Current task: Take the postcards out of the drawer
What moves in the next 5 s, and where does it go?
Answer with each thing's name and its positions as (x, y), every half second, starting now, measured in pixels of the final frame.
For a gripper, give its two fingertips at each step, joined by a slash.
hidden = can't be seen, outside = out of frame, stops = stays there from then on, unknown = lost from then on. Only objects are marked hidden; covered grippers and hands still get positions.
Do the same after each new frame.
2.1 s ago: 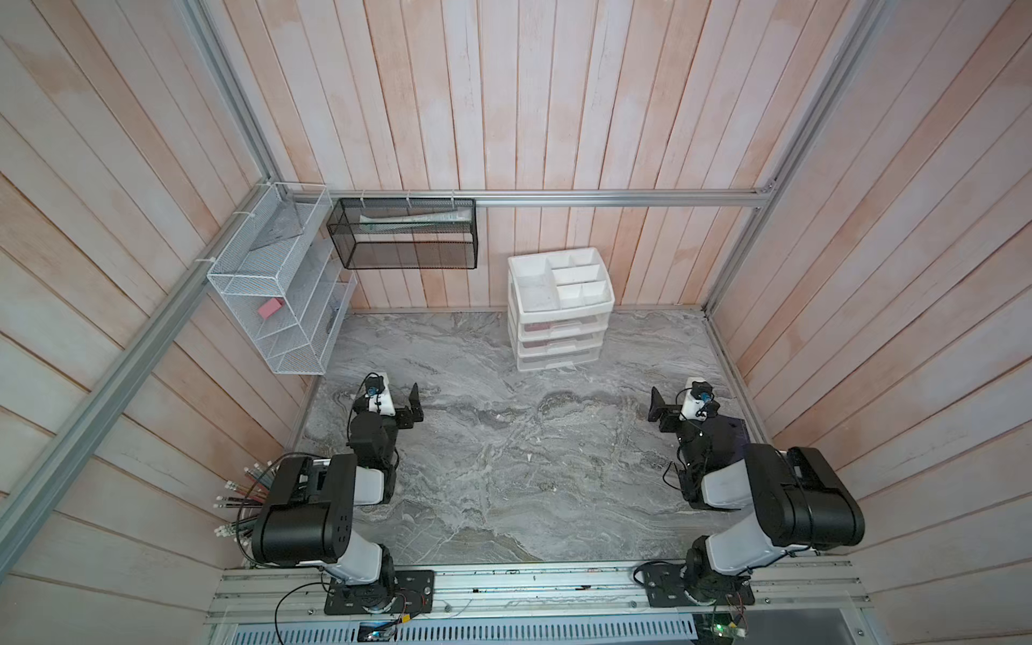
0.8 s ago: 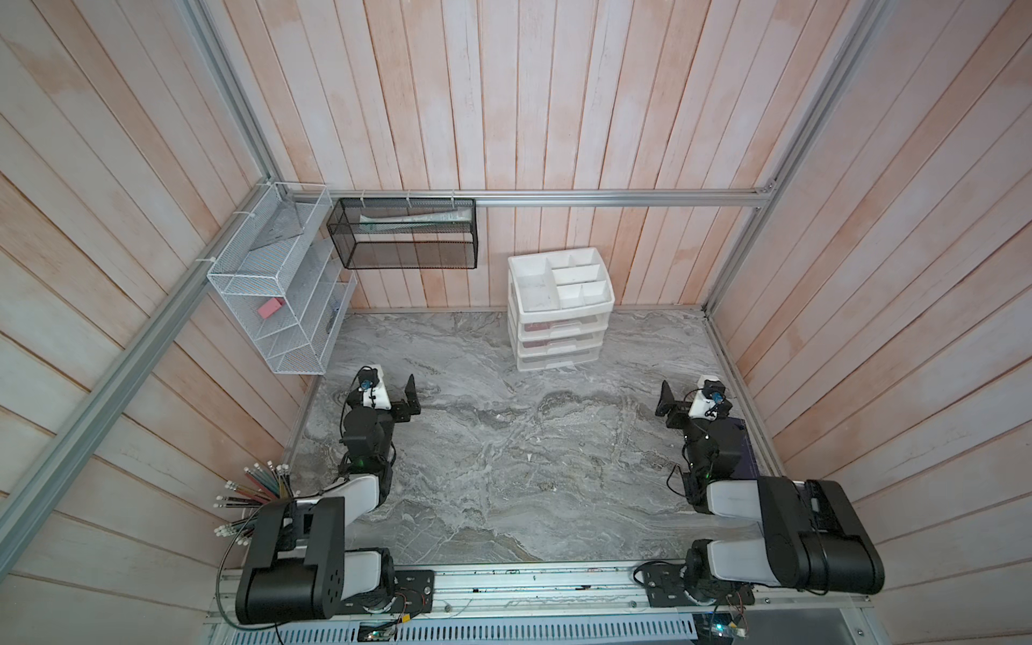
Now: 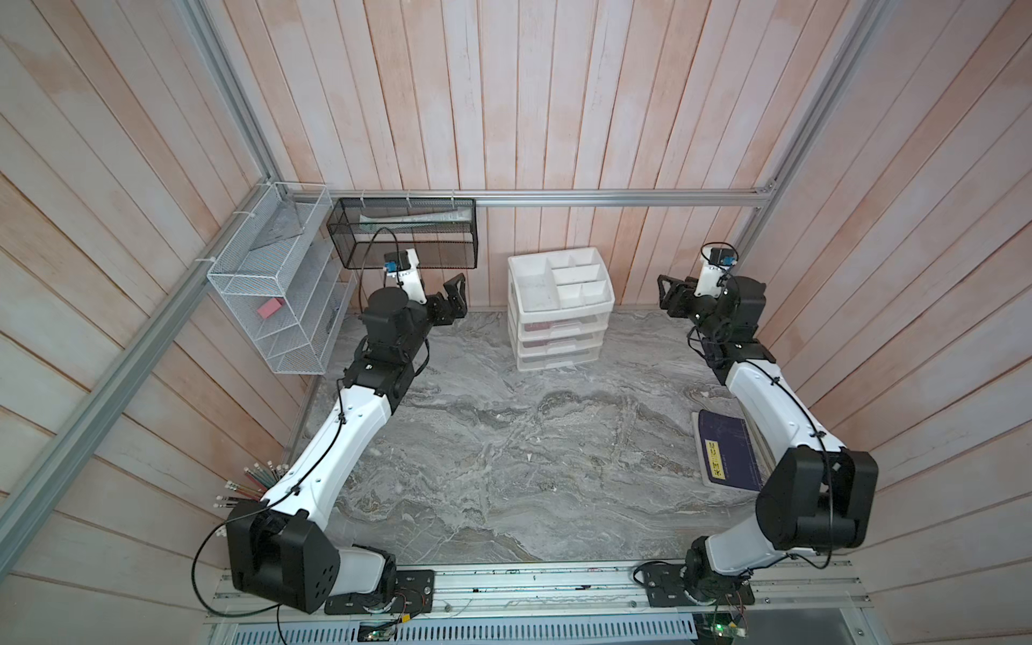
white plastic drawer organizer: (560, 306) (560, 306) (560, 306) (560, 306) (555, 306) (550, 319) (539, 352) (529, 373) (521, 378) (512, 380) (505, 379)
clear plastic drawer: (561, 308) (561, 308) (561, 308) (561, 308) (556, 308) (552, 321) (541, 350) (535, 368) hidden hidden (505, 377)
robot's left gripper: (424, 282)/(462, 277) (481, 286)/(512, 282) (491, 295)/(520, 291) (506, 298)/(529, 295) (515, 298)/(531, 295) (511, 312)/(524, 310) (499, 355)/(514, 353) (503, 394)/(517, 393) (532, 405)/(546, 405) (534, 398)/(552, 399) (475, 335)/(496, 332)
robot's right gripper: (661, 278)/(685, 280) (621, 275)/(636, 275) (605, 283)/(618, 282) (599, 288)/(609, 288) (594, 290)/(602, 289) (587, 302)/(595, 300) (575, 329)/(584, 326) (567, 341)/(576, 338) (551, 322)/(561, 318) (527, 328)/(536, 324) (550, 328)/(560, 325)

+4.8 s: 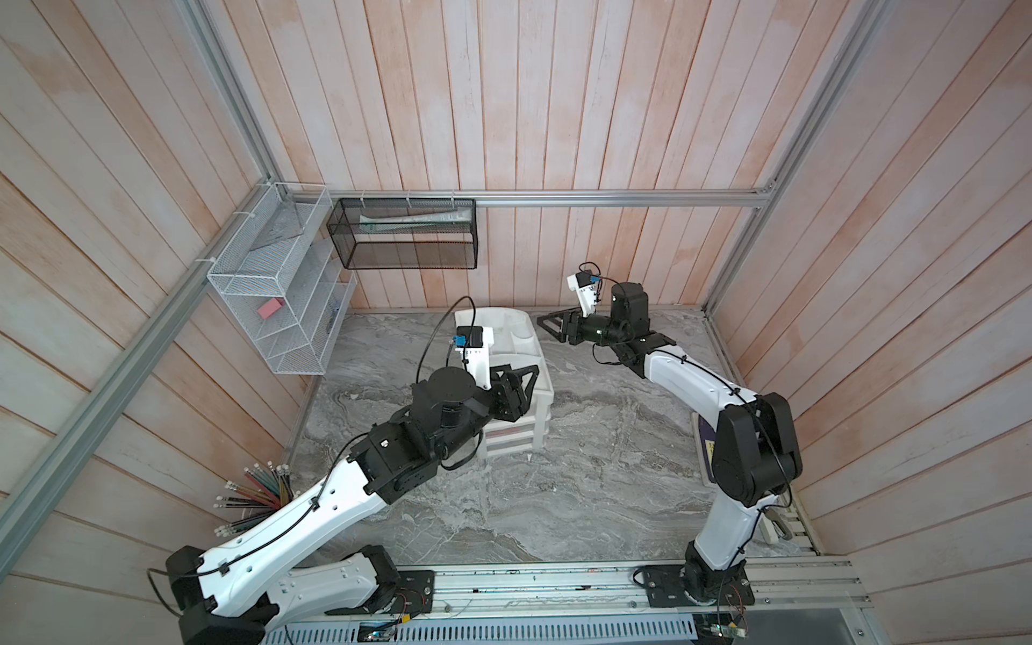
white plastic drawer organizer: (505, 379) (506, 379) (506, 379) (490, 379) (483, 378) stops
clear plastic drawer: (505, 377) (506, 377) (506, 377) (490, 377) (483, 376) stops
beige postcard with red characters: hidden (501, 395) (501, 395) (485, 395) (478, 394) stops
robot's left gripper: (511, 367)/(536, 369) (450, 348)/(469, 344) (451, 351)/(465, 349) (452, 344)/(458, 343) (442, 332)/(442, 332) (434, 339)/(446, 338) (429, 324)/(444, 322) (448, 336)/(459, 335) (445, 343)/(455, 343) stops
robot's right gripper: (538, 320)/(548, 317) (564, 352)/(576, 350) (578, 363)/(590, 360) (583, 370)/(594, 370) (561, 374)/(563, 377) (548, 369)/(548, 373) (547, 370)/(547, 374) (546, 372)/(547, 377) (546, 372)/(547, 377) (543, 373)/(544, 378) (531, 373)/(532, 379)

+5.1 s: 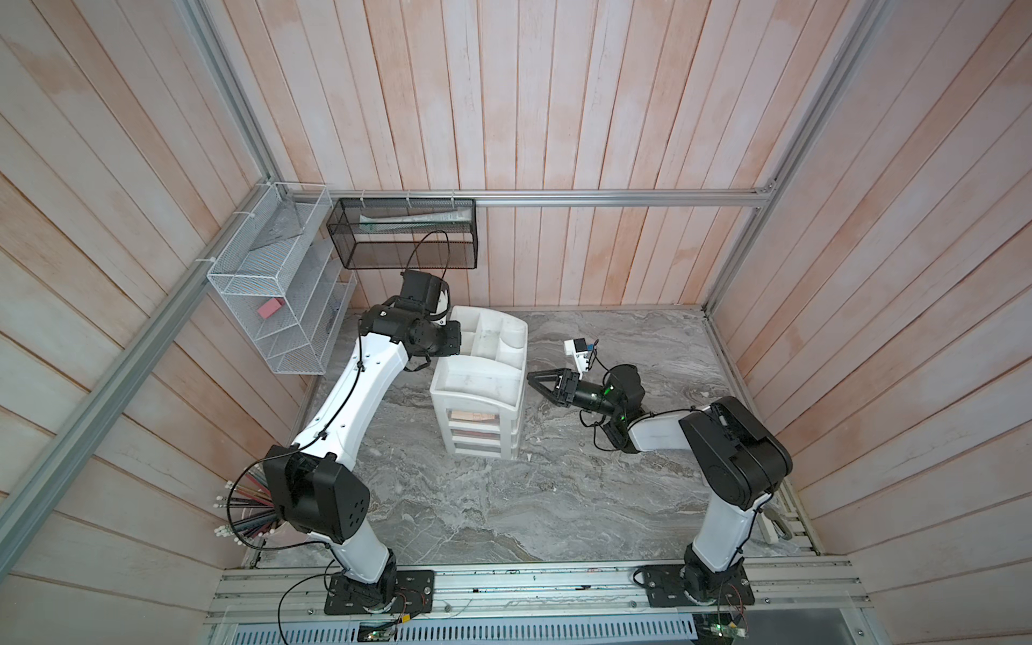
clear plastic drawer: (480, 377) (480, 377) (480, 377) (480, 377) (479, 377) (479, 377) (487, 372) (495, 374) (497, 372) stops

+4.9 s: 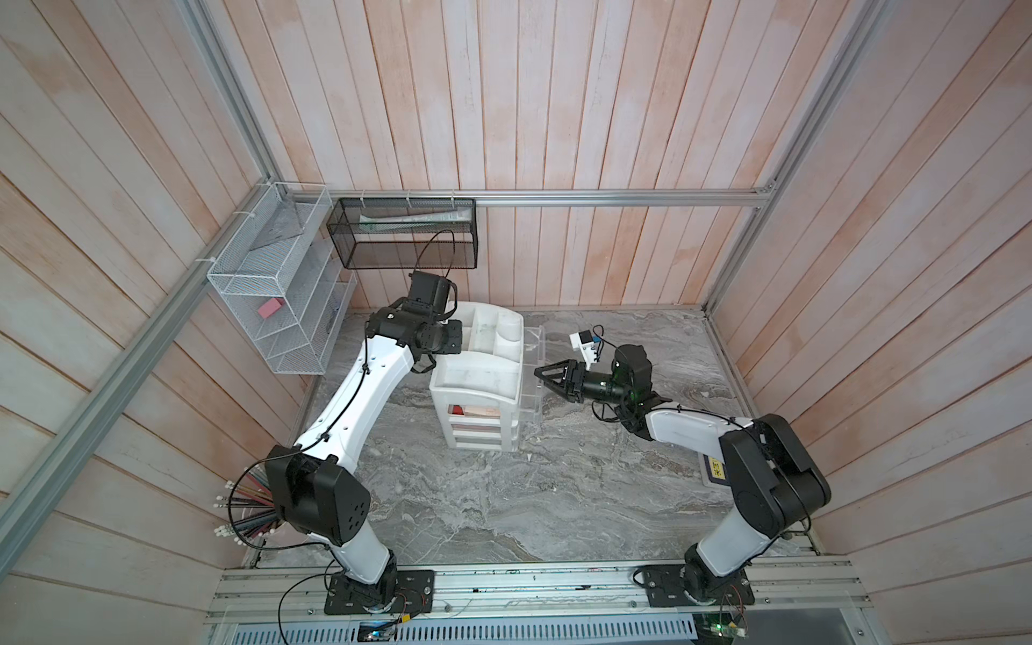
clear plastic drawer: (503, 369) (499, 360) (498, 358) (498, 358) (500, 358) (501, 358) (501, 359) (506, 358) (513, 358) (518, 358) (521, 358)
beige postcard with red characters: (487, 390) (486, 381) (485, 379) (485, 379) (487, 379) (488, 379) (489, 379) (493, 378) (500, 377) (505, 377) (508, 377)

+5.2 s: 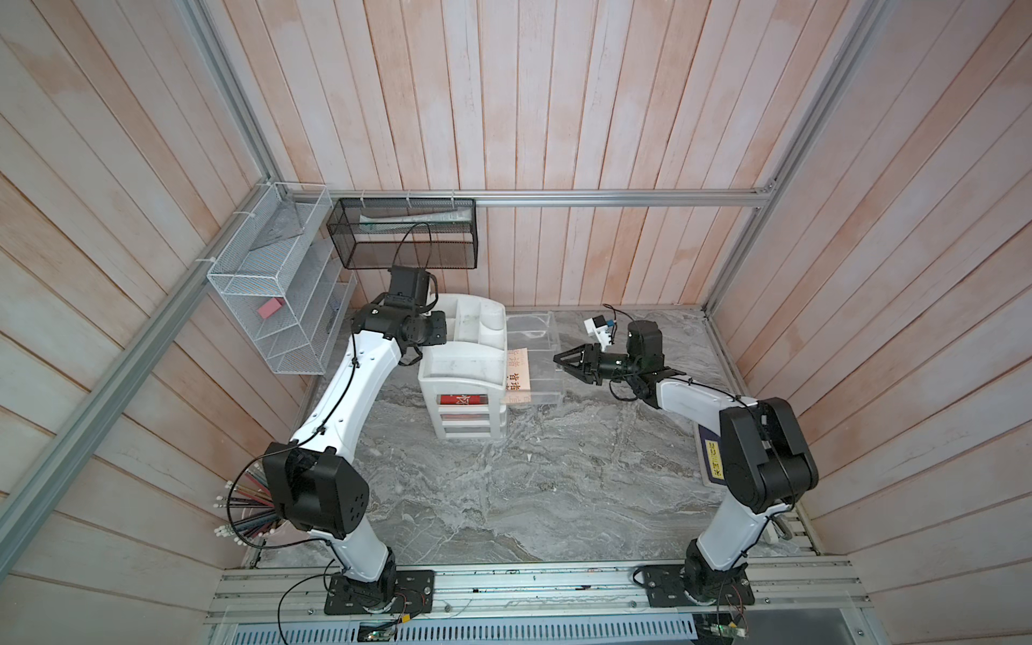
robot's right gripper: (555, 358)/(558, 364) (556, 357)/(561, 363) (563, 353)/(571, 361) (551, 311)/(567, 314) (518, 340)/(534, 341) (513, 352)/(529, 353) (512, 360)/(528, 361) (509, 365)/(523, 366) (507, 366)/(517, 367) (511, 362)/(520, 364) (513, 359)/(521, 361)

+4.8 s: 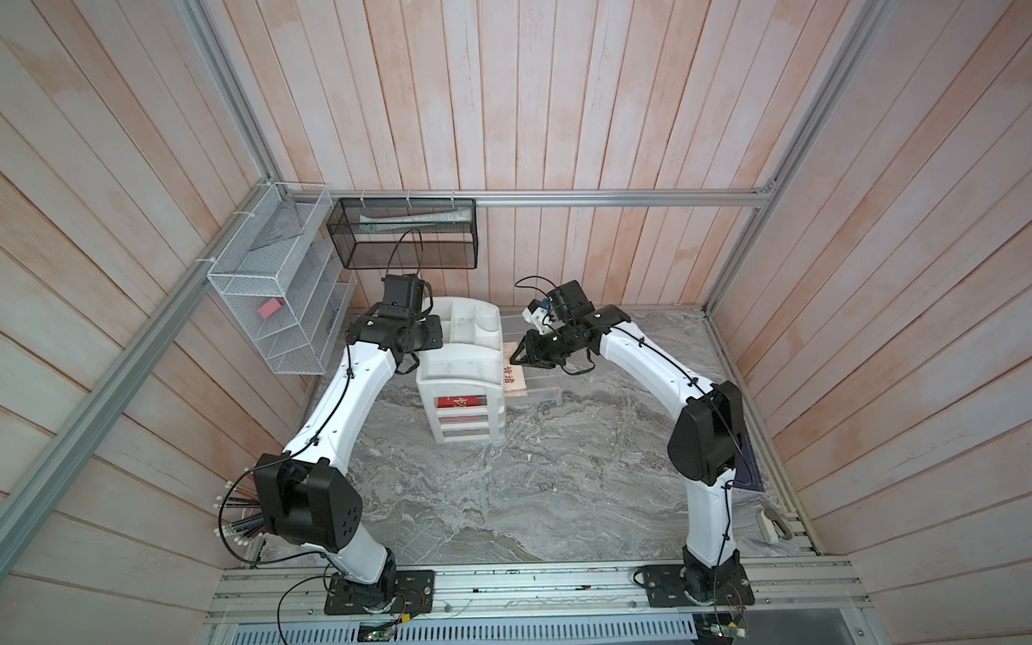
beige postcard with red characters: (506, 369) (508, 366) (507, 368) (506, 369) (508, 369) (507, 369) (504, 369) (503, 367) (504, 365) (515, 362) (526, 358)
robot's right gripper: (511, 361)/(520, 363) (514, 358)/(521, 360) (517, 353)/(522, 356) (521, 348)/(529, 351) (513, 362)/(526, 365) (507, 362)/(518, 365) (511, 361)/(518, 363) (513, 357)/(516, 359) (510, 359)/(511, 360) (516, 359)/(516, 359) (540, 353)/(540, 353)

